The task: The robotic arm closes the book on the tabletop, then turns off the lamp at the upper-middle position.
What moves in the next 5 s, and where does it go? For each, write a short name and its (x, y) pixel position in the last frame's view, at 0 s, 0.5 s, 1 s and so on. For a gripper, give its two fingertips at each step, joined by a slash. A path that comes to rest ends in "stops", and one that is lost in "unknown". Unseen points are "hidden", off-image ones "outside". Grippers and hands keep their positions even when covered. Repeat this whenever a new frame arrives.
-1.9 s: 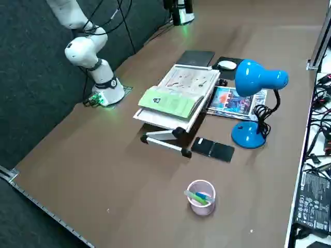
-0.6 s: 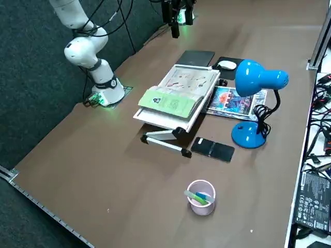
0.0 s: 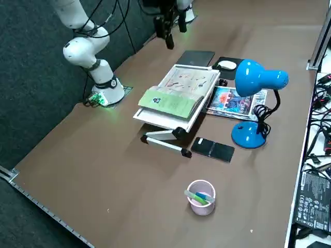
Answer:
gripper: (170, 49)/(183, 33) (166, 68)/(177, 48) (168, 88)/(176, 67) (166, 104)/(172, 83) (168, 109)/(173, 90) (170, 109)/(175, 93) (173, 113)/(178, 97) (174, 114)/(180, 99) (172, 117)/(177, 102) (172, 119)/(177, 104) (172, 122)/(177, 107)

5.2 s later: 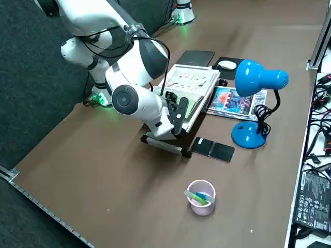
green picture book: (179, 91) (179, 90) (179, 89) (181, 87) (182, 84) (183, 82) (185, 80) (185, 78) stops
gripper: (172, 122)/(176, 107) (172, 117)/(176, 103) (177, 111)/(180, 98) (185, 97)/(186, 90) (188, 87)/(188, 84) (189, 83)/(189, 82) (190, 75)/(190, 74) (192, 69)/(193, 67) (193, 62)/(193, 60) (193, 60)/(194, 57) (193, 60)/(195, 54)

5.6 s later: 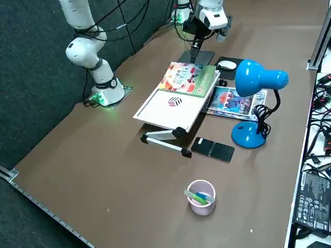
gripper: (192, 62)/(195, 57) (196, 61)/(197, 59) (210, 66)/(210, 66) (219, 70)/(219, 70) (226, 72)/(226, 72) (229, 81)/(229, 81) (235, 92)/(235, 92) (240, 106)/(240, 106) (238, 116)/(238, 115) (240, 118)/(240, 118) (241, 124)/(241, 124)

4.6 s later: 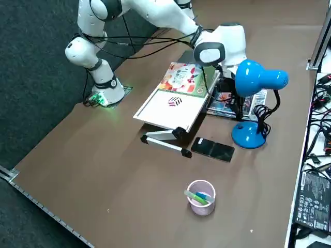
gripper: (240, 119)/(240, 119) (241, 124)/(241, 124) (240, 125)/(240, 125) (240, 126)/(240, 126) (239, 126)/(239, 126) stops

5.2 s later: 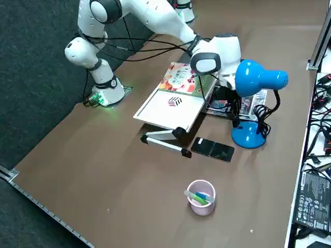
gripper: (237, 125)/(237, 125) (237, 123)/(237, 123) (239, 119)/(239, 119) (246, 106)/(246, 106) (251, 93)/(252, 93) (251, 70)/(251, 70) (245, 48)/(245, 47) (230, 41)/(234, 35) (211, 32)/(218, 20) (190, 37)/(196, 25) (178, 32)/(186, 21)

